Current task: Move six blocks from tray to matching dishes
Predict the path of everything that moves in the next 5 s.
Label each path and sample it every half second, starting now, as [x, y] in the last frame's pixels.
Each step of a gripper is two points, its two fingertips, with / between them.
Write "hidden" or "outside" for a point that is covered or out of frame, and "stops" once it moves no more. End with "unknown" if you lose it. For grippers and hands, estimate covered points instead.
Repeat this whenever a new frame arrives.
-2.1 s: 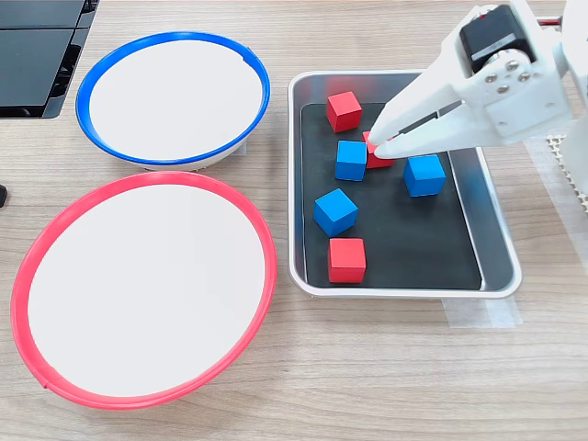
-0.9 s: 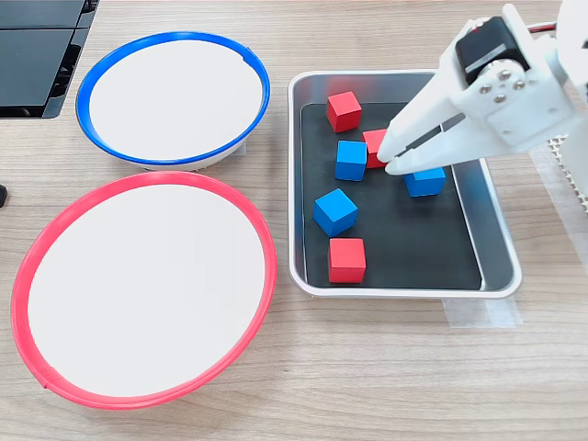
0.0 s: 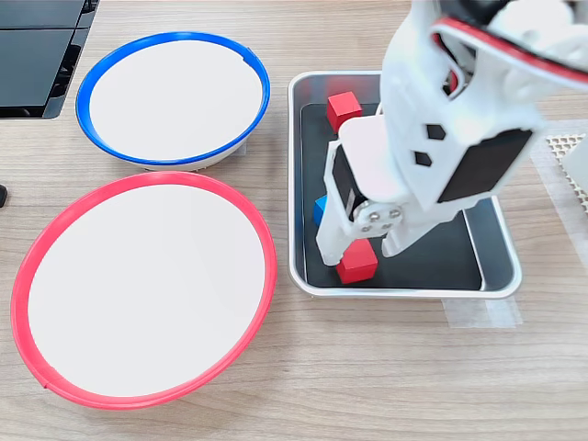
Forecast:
red cube: [356, 260] [311, 228] [159, 302] [120, 289] stops
blue cube: [334, 212] [335, 212] [335, 212] [335, 212] [335, 212] [320, 136] [176, 90] [161, 125] stops
blue cube: hidden hidden [351, 161] [351, 161] [351, 161] [351, 161] [351, 161] [351, 161] [351, 161] [295, 127] [224, 85]
gripper: [373, 258]/[343, 261] [313, 205]/[311, 205] [181, 264]/[135, 267] [349, 161]/[340, 165] [354, 192]/[327, 210] [320, 118]/[318, 119] [188, 92]/[158, 84] [333, 86]/[332, 86] [383, 155]/[347, 152] [364, 168]/[342, 166] [271, 77]/[269, 77]

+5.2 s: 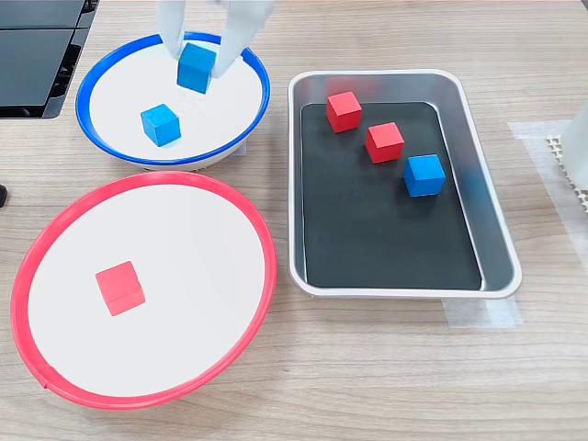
red cube: [344, 112] [344, 112] [344, 112] [329, 127] [257, 200] [196, 261] [153, 302] [136, 319] stops
red cube: [384, 142] [384, 142] [384, 142] [384, 142] [384, 142] [384, 142] [384, 142] [384, 142] [385, 142] [324, 186] [248, 240]
blue cube: [196, 68] [199, 81] [203, 95] [206, 106] hidden hidden [206, 106] stops
gripper: [210, 82]/[207, 81] [256, 81]/[247, 79] [354, 89]/[325, 92] [355, 114]/[334, 120] [318, 135]/[316, 135] [211, 256]/[164, 270] [397, 128]/[397, 128] [396, 124]/[367, 135] [392, 133]/[369, 142] [343, 129]/[341, 129] [199, 244]/[176, 250]

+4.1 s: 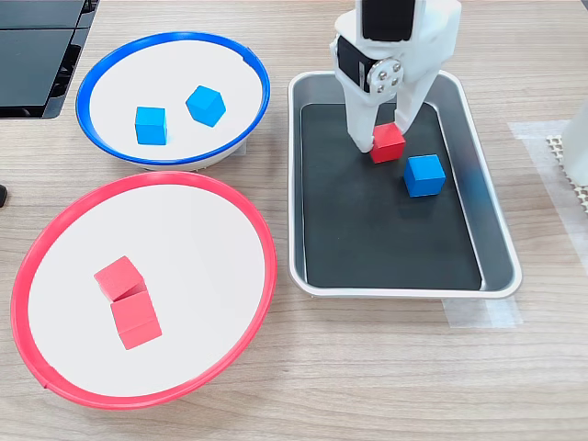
red cube: [386, 142] [309, 197] [232, 251] [171, 295] stops
blue cube: [424, 175] [424, 175] [424, 175] [424, 175] [424, 175] [424, 175] [355, 125] [258, 93] [202, 130] stops
gripper: [390, 140]/[374, 147] [289, 142]/[286, 142] [217, 243]/[175, 257] [392, 114]/[392, 114] [416, 125]/[393, 134] [435, 155]/[407, 162] [415, 163]/[412, 164] [212, 60]/[209, 59] [202, 52]/[195, 48] [357, 84]/[357, 84] [393, 120]/[393, 120]

